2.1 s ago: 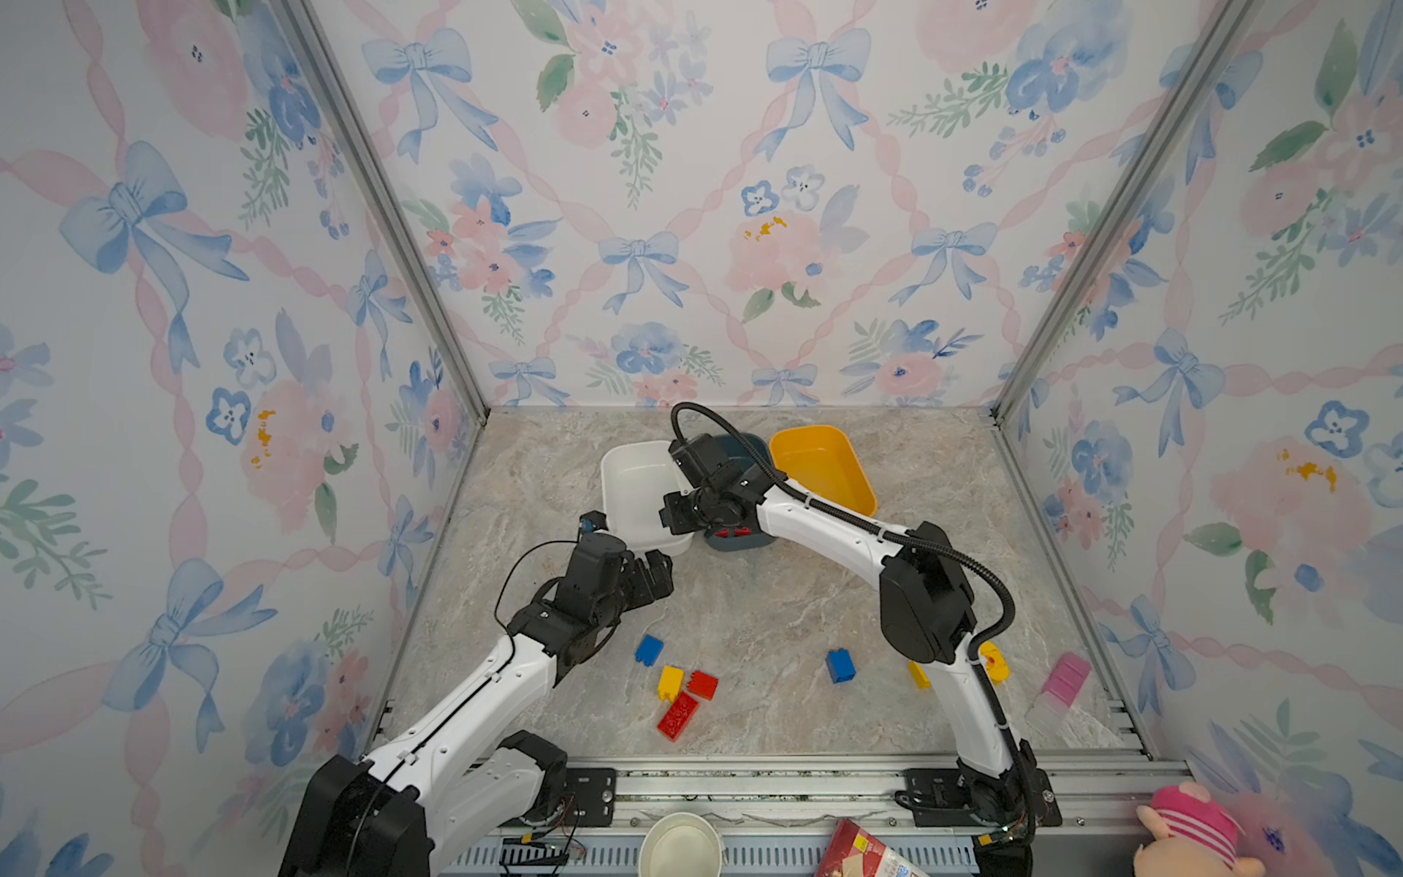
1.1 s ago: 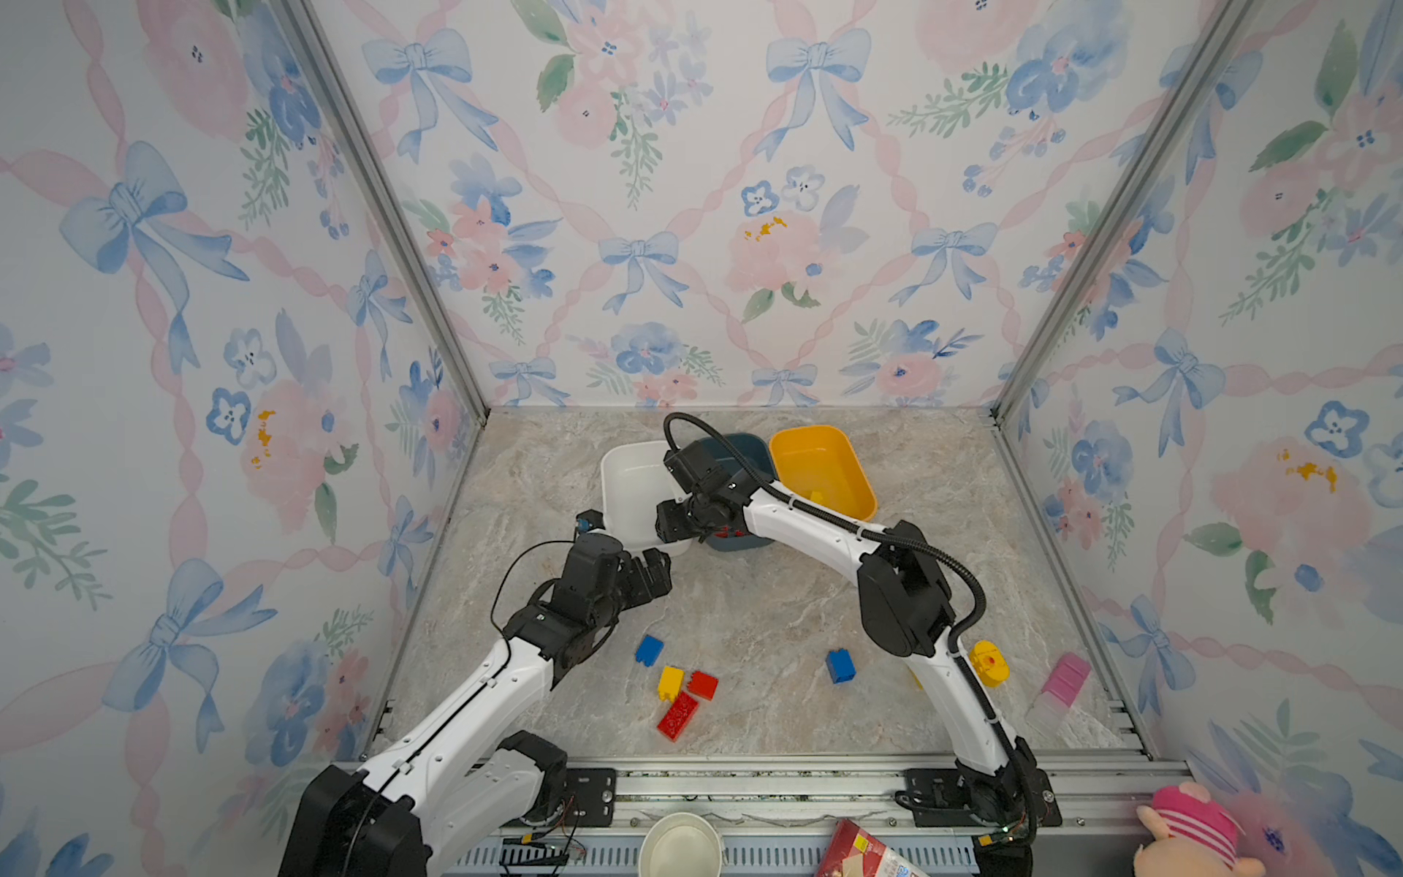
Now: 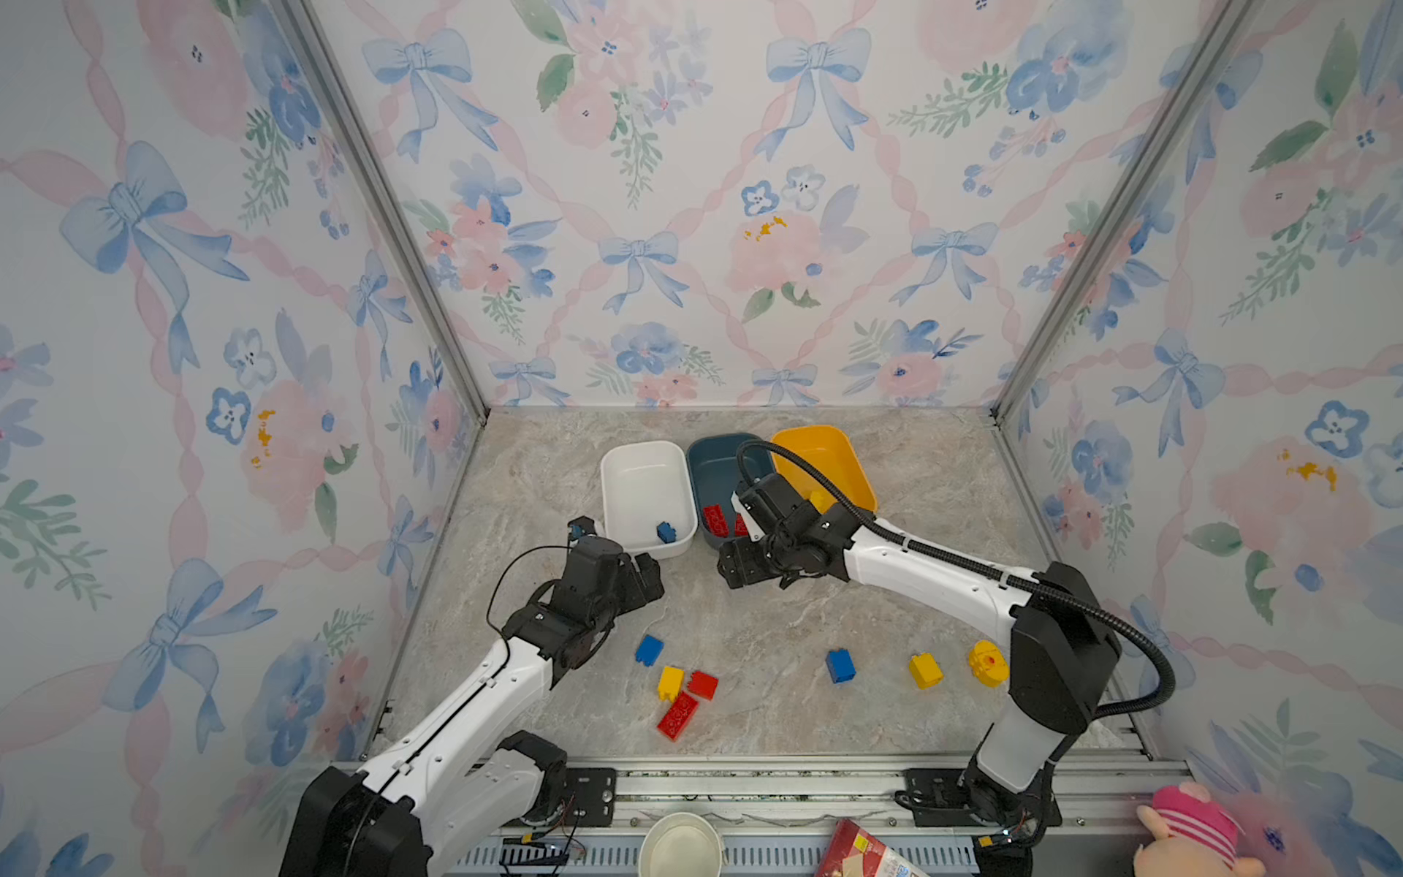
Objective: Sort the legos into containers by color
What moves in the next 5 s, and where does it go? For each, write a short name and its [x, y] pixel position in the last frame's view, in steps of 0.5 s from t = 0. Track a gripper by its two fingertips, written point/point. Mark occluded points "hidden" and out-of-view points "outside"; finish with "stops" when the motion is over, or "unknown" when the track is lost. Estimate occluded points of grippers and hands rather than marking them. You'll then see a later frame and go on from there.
robot's left gripper: [608, 586]/[657, 567] [579, 604]/[625, 572] [570, 629]/[603, 585] [570, 655]/[590, 610] [566, 672]/[579, 625] [572, 656]/[584, 612] [575, 652]/[585, 620] [578, 640]/[583, 623] [578, 626]/[583, 610] [579, 552]/[587, 538] [616, 504]/[629, 495]
robot's right gripper: [719, 569]/[761, 558] [741, 582]/[789, 569] [758, 590]/[808, 577] [768, 588]/[821, 576] [771, 590]/[824, 578] [773, 588]/[826, 577] [774, 590]/[828, 579] [777, 588]/[831, 577] [778, 587]/[832, 577] [782, 586]/[836, 578] [791, 587]/[845, 580]

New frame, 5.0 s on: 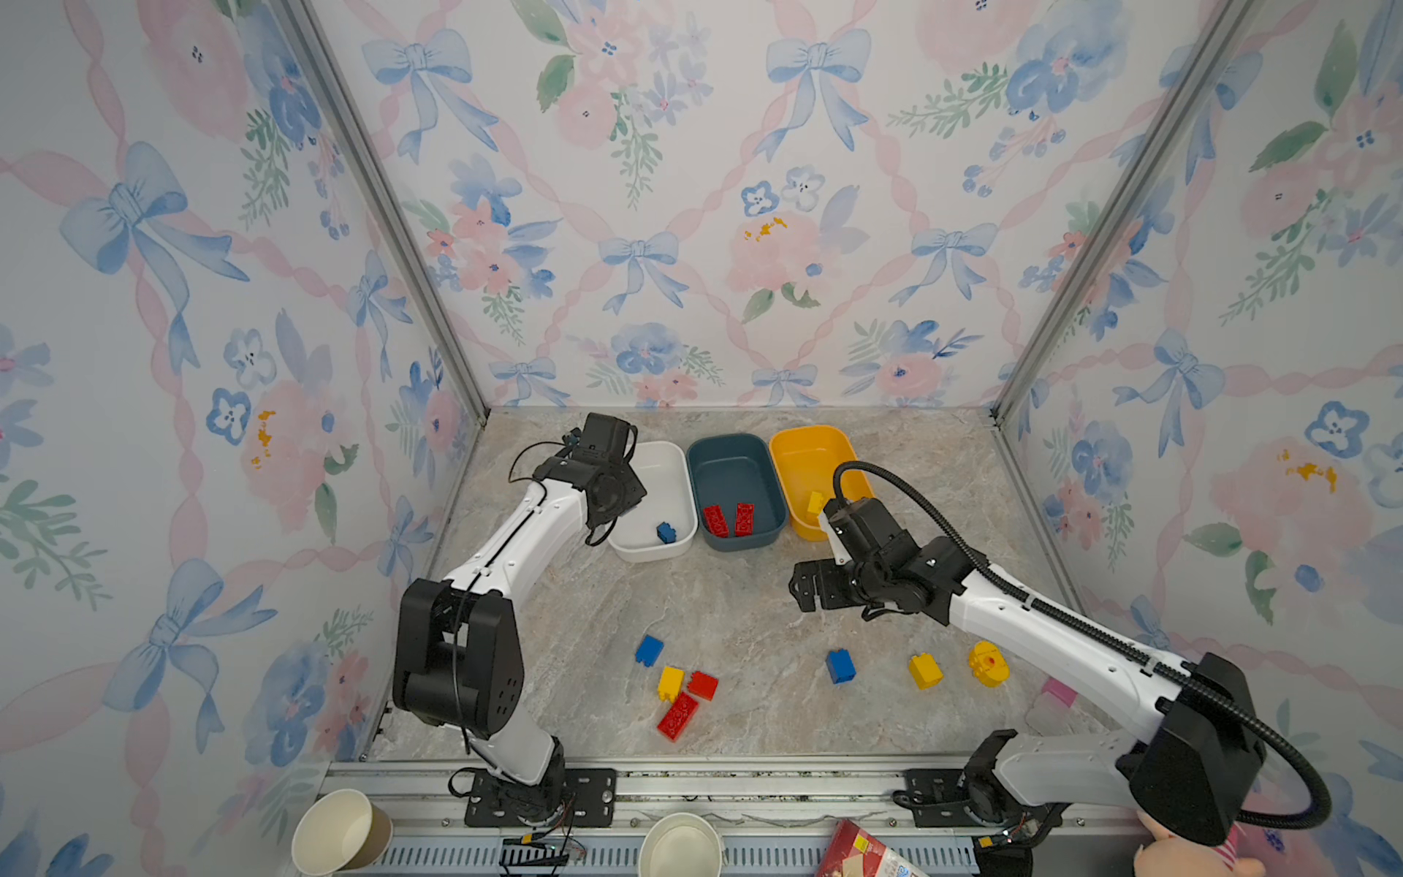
robot's left gripper: [616, 504]/[629, 495] [623, 510]/[637, 505] [626, 514]/[646, 509] [623, 513]/[660, 504] [616, 510]/[666, 499] [610, 527]/[663, 515] [611, 537]/[664, 525] [612, 539]/[664, 527] [610, 543]/[663, 530] [606, 546]/[658, 533] [595, 555]/[646, 540]
robot's right gripper: [792, 587]/[846, 580] [796, 589]/[849, 585] [797, 589]/[850, 585] [801, 589]/[854, 586] [813, 610]/[868, 610] [816, 635]/[872, 632] [817, 655]/[868, 650] [819, 662]/[855, 658] [820, 665]/[846, 661] [820, 655]/[839, 652] [783, 602]/[802, 600]

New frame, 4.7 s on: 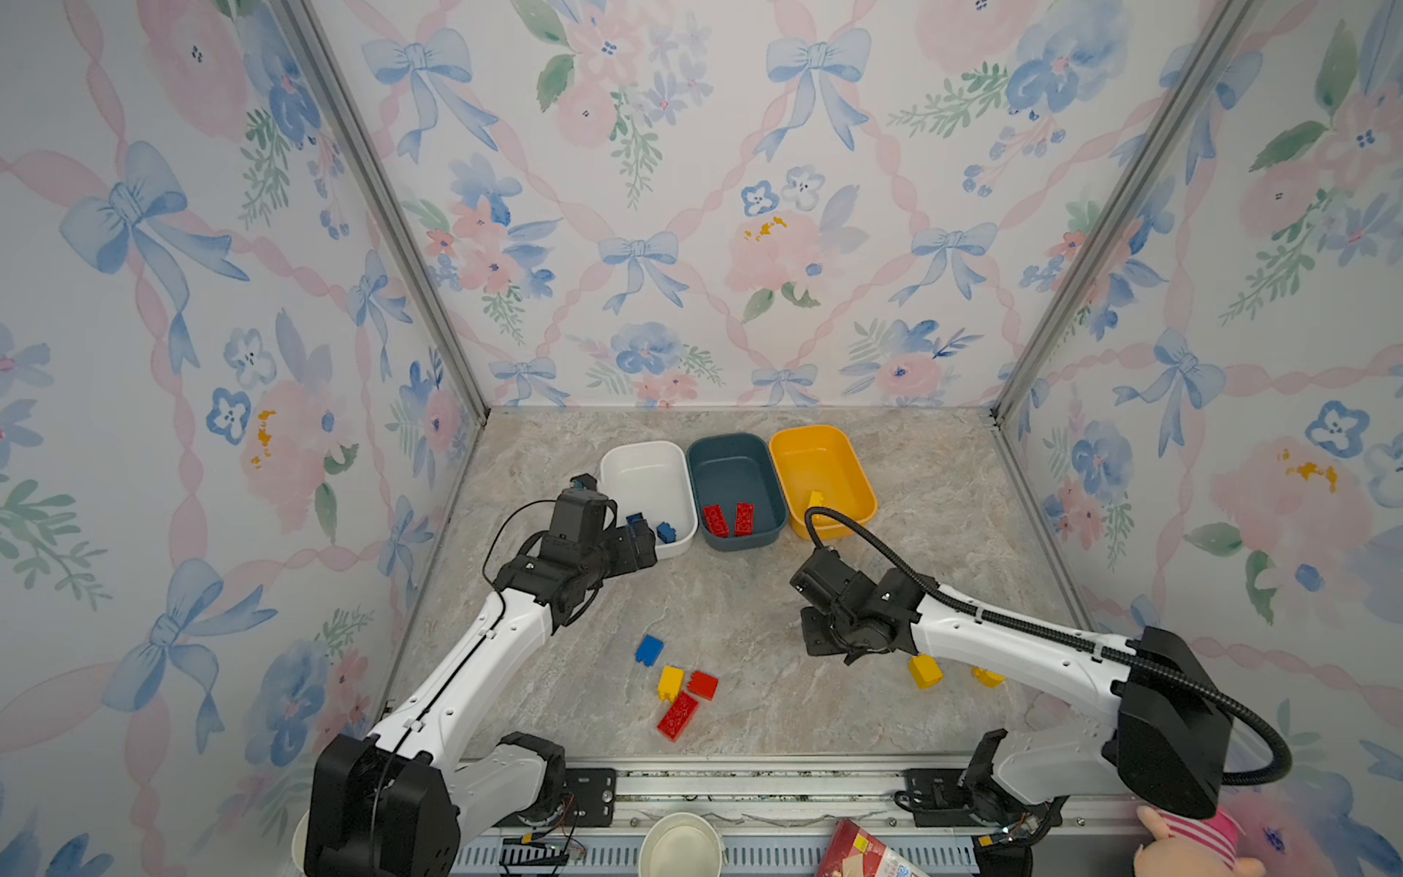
robot's right gripper: [809, 635]/[828, 633] [760, 583]/[779, 579] [699, 549]/[716, 544] [669, 520]/[686, 516] [658, 509]/[676, 506] [654, 512]/[683, 505] [661, 508]/[694, 500] [715, 535]/[756, 526] [783, 563]/[832, 560] [860, 606]/[915, 617] [896, 638]/[958, 661]

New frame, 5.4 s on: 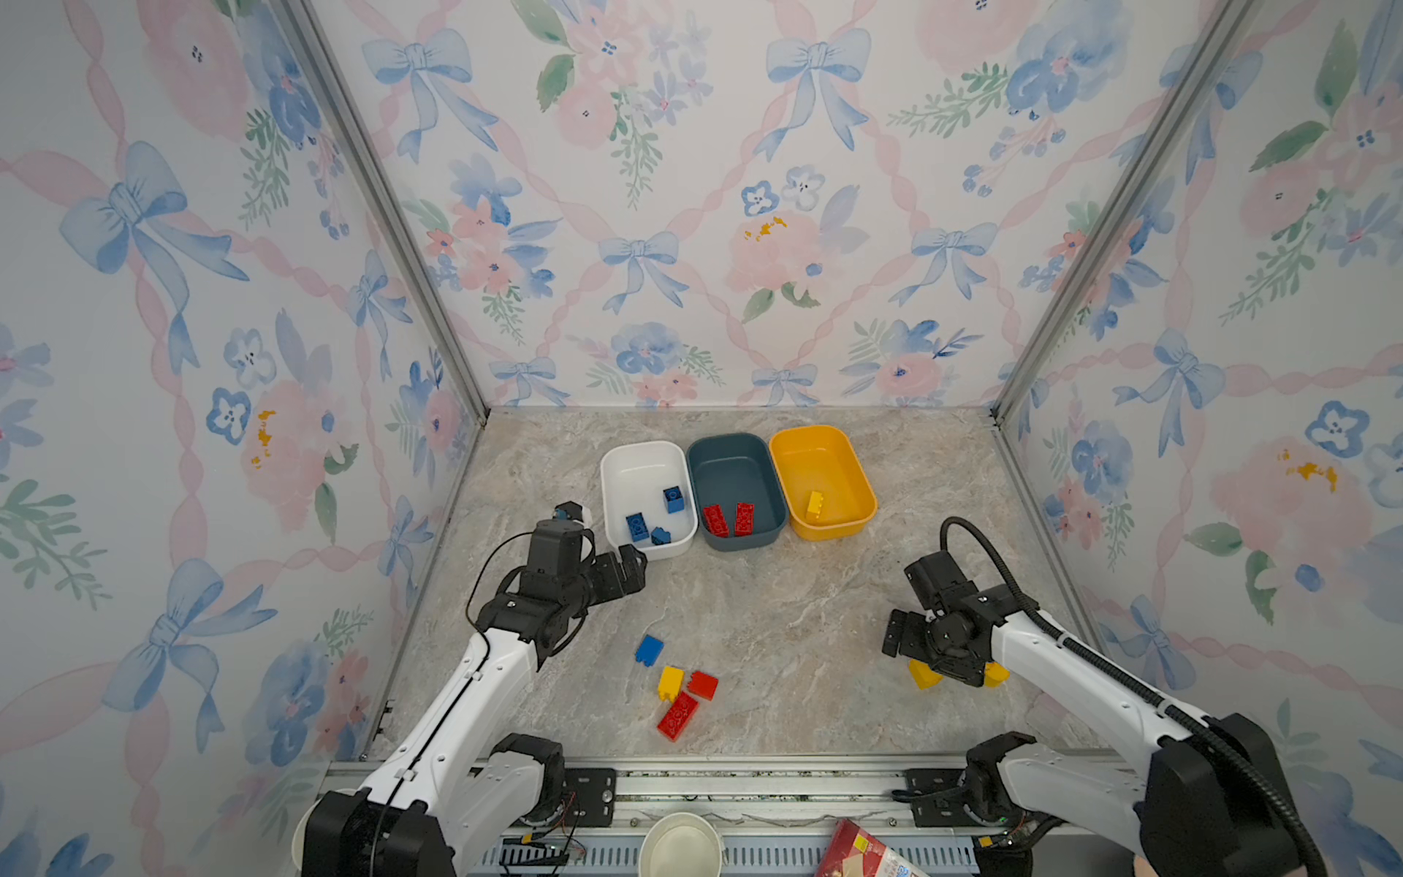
yellow square brick: [925, 669] [923, 673] [916, 673] [908, 662] [889, 604] [868, 544] hidden [840, 511] stops
robot's right gripper: [890, 646]/[949, 667] [885, 658]/[938, 674] [894, 664]/[929, 671] [901, 662]/[923, 666] [880, 601]/[901, 605] [846, 504]/[865, 506] [825, 490]/[844, 492] [818, 495]/[848, 498] [835, 501]/[876, 508] [868, 537]/[916, 548] [919, 592]/[975, 617]

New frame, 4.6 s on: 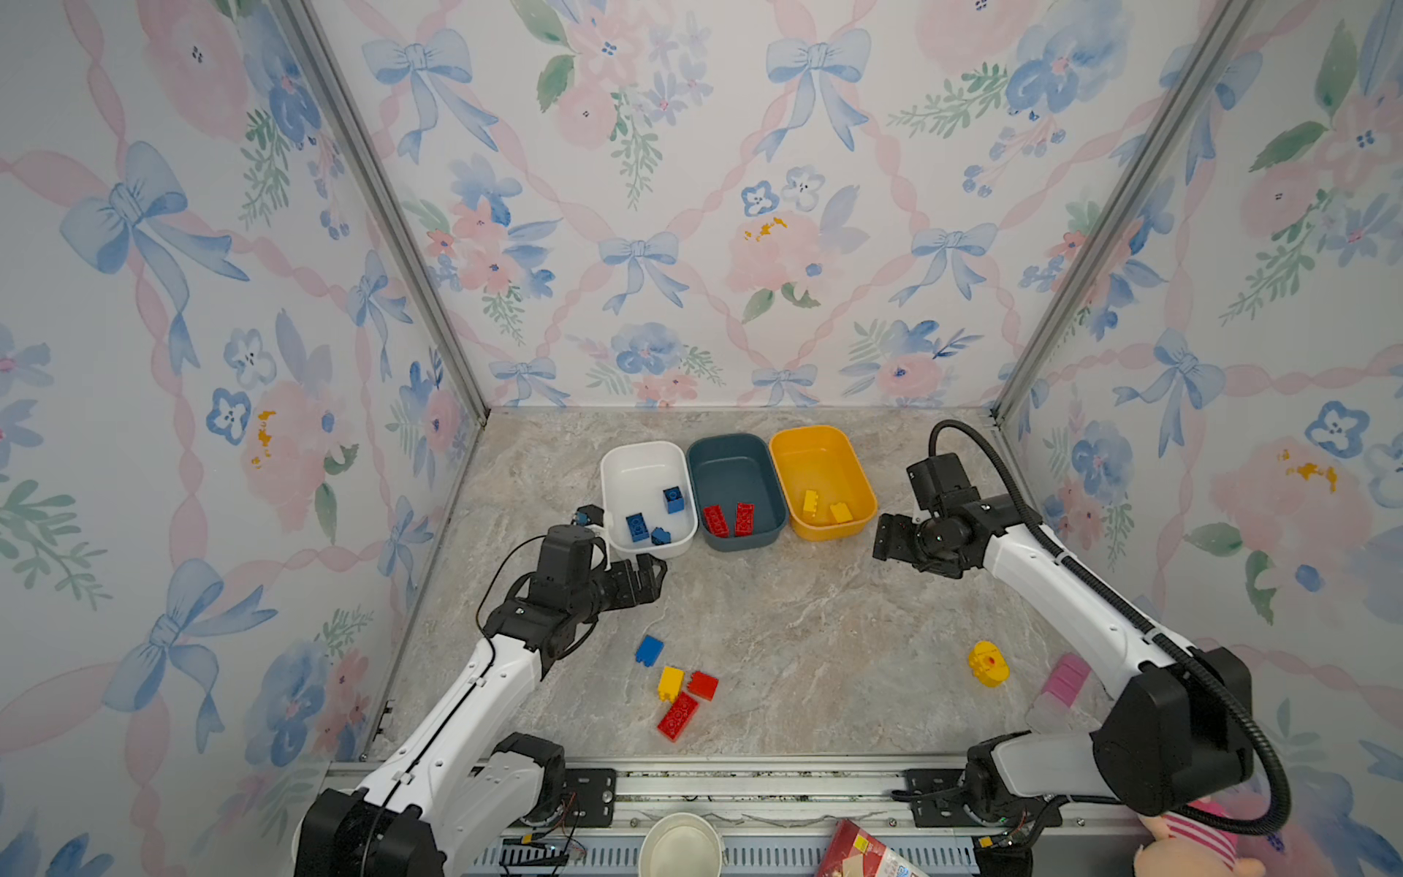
rounded yellow brick: [989, 662] [989, 662] [989, 662] [989, 662] [989, 662] [989, 663] [989, 664] [976, 645] [951, 610] [901, 562] [846, 492]
robot's right gripper: [877, 546]/[926, 559] [928, 599]/[986, 629] [967, 625]/[1019, 671] [966, 640]/[1015, 690] [967, 645]/[1014, 694] [972, 645]/[1011, 687] [975, 649]/[1004, 681] [968, 635]/[998, 665] [933, 598]/[965, 624] [885, 552]/[918, 572] [828, 481]/[859, 495]

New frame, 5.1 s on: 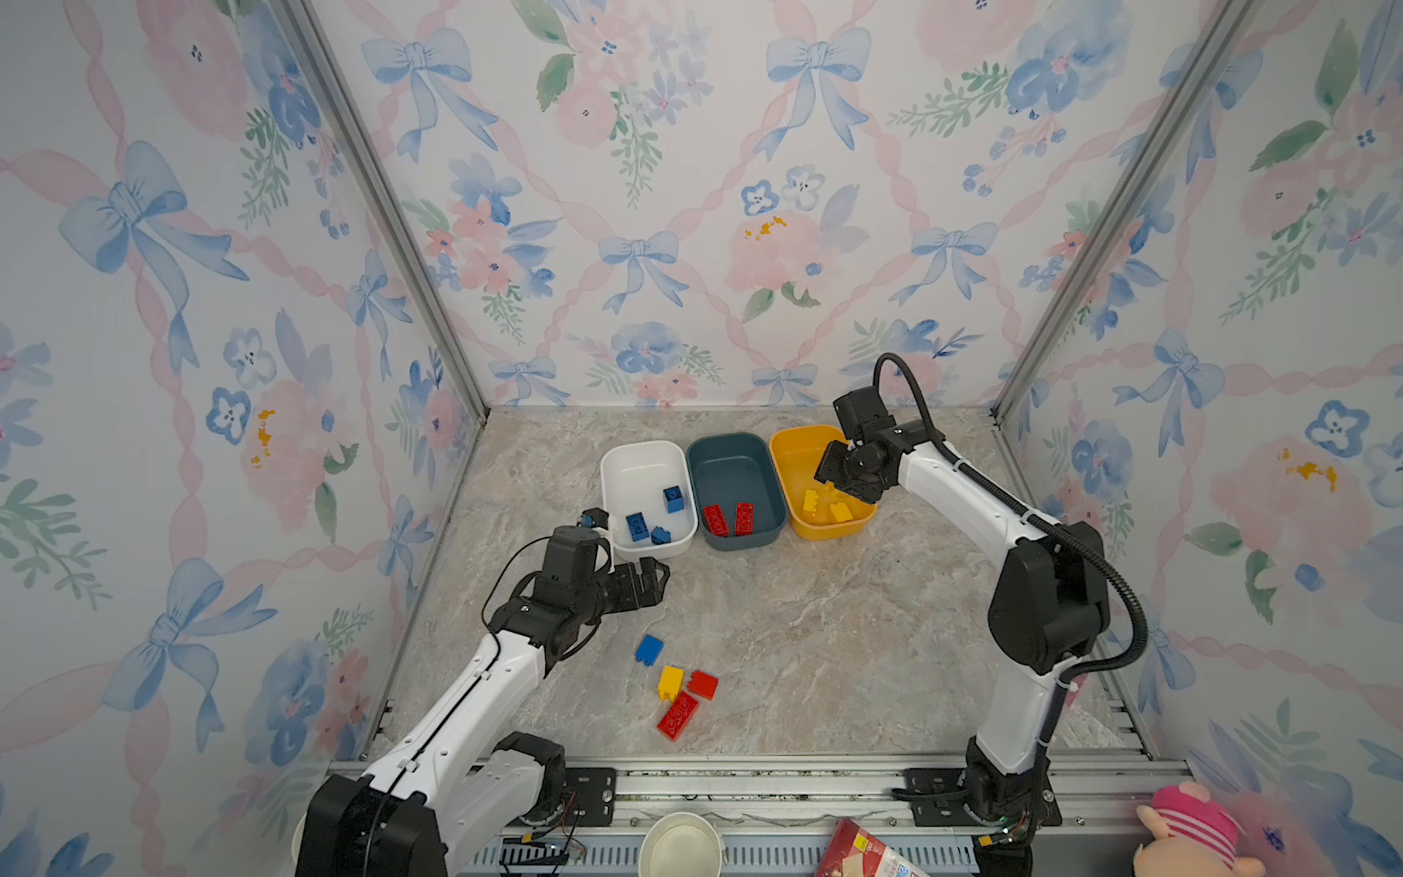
robot's left gripper: [621, 581]/[668, 572] [622, 581]/[670, 573] [623, 582]/[671, 575] [628, 583]/[676, 577] [626, 602]/[669, 596] [625, 627]/[672, 625] [633, 640]/[673, 644] [632, 652]/[668, 656] [636, 655]/[666, 659] [643, 656]/[661, 658] [645, 646]/[662, 648]
robot's right gripper: [821, 473]/[851, 486] [807, 465]/[836, 477] [802, 467]/[841, 482] [806, 472]/[851, 490] [814, 493]/[863, 511] [818, 527]/[872, 542] [833, 575]/[888, 591] stops

